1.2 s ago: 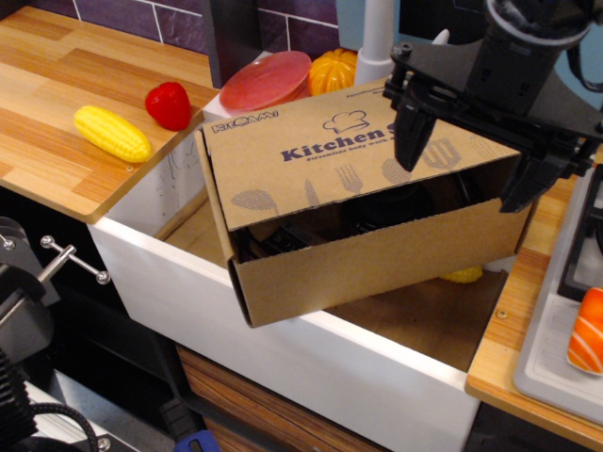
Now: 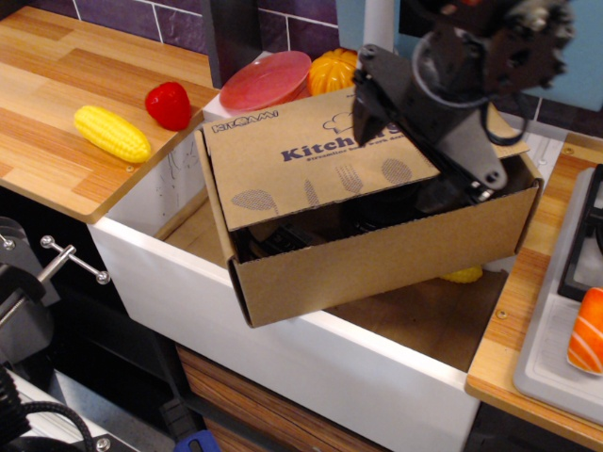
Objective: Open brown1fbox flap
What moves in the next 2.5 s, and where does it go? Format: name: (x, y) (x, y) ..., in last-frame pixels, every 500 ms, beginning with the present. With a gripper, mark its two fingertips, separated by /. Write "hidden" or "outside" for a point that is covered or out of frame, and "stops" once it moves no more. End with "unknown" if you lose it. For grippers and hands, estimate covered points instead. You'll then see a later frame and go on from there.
brown cardboard box flap: (351, 142) (351, 142) (351, 142) (350, 128) (340, 81) (322, 40)
black robot gripper: (361, 145)/(420, 208) (358, 142)/(408, 210) (354, 138)/(397, 211) (352, 96)/(389, 172) (331, 29)/(359, 89) outside

